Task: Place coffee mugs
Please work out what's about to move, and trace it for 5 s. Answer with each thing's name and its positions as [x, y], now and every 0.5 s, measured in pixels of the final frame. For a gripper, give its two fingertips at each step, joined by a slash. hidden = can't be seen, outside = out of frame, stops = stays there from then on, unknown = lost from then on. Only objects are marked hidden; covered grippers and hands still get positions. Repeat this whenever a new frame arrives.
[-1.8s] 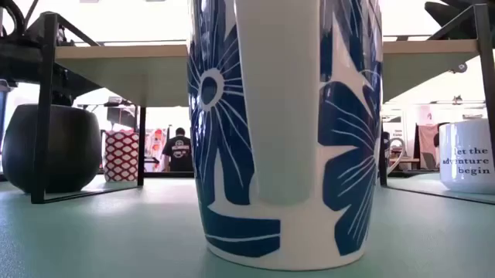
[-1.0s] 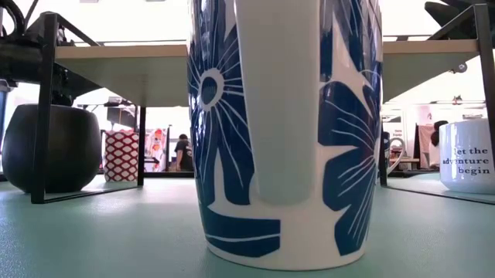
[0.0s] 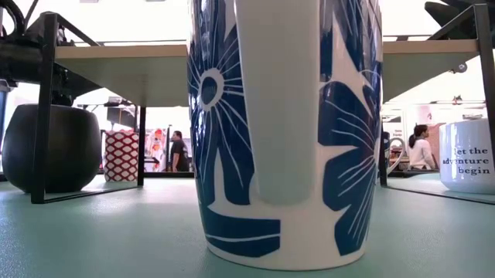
right gripper: [425, 6]/[441, 0] [425, 6]/[441, 0] [425, 6]/[441, 0] outside outside outside outside outside [366, 63]/[380, 60] [354, 80]/[369, 78] [353, 98]/[369, 97]

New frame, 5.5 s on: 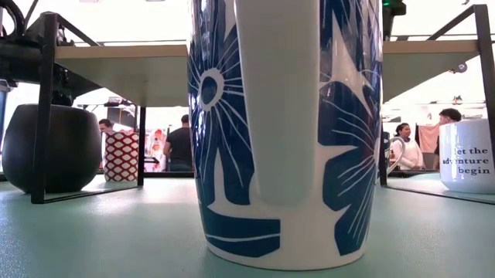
right gripper: [354, 117]/[371, 116] [359, 134]/[373, 133] [364, 142]/[372, 142] [368, 134]/[372, 134] outside outside outside outside outside outside outside

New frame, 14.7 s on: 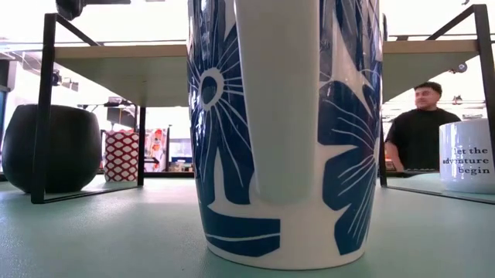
red and white lattice-patterned mug: [122, 156] [122, 156] [122, 156] [122, 156] [123, 156] [125, 156] [141, 121] [148, 75] [152, 28] [164, 20] [162, 26]
left gripper: [131, 1]/[128, 3] [161, 35]/[155, 41] [153, 70]/[146, 75] [145, 106]/[136, 109] [140, 135]/[130, 134] [138, 142]/[130, 138] [147, 106]/[140, 104] [157, 59]/[148, 57] [167, 10]/[156, 9] [181, 4]/[169, 2] [178, 11]/[167, 8]

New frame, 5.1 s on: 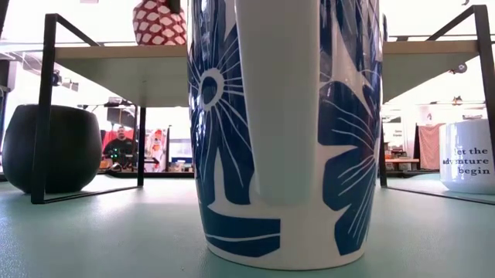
red and white lattice-patterned mug: [161, 28] [161, 29] [159, 29] [157, 37] stops
left gripper: [176, 13]/[166, 10] [176, 15]/[165, 12] [171, 15]/[159, 10] [164, 25]/[144, 13] [172, 13]/[153, 5] outside outside outside outside outside outside

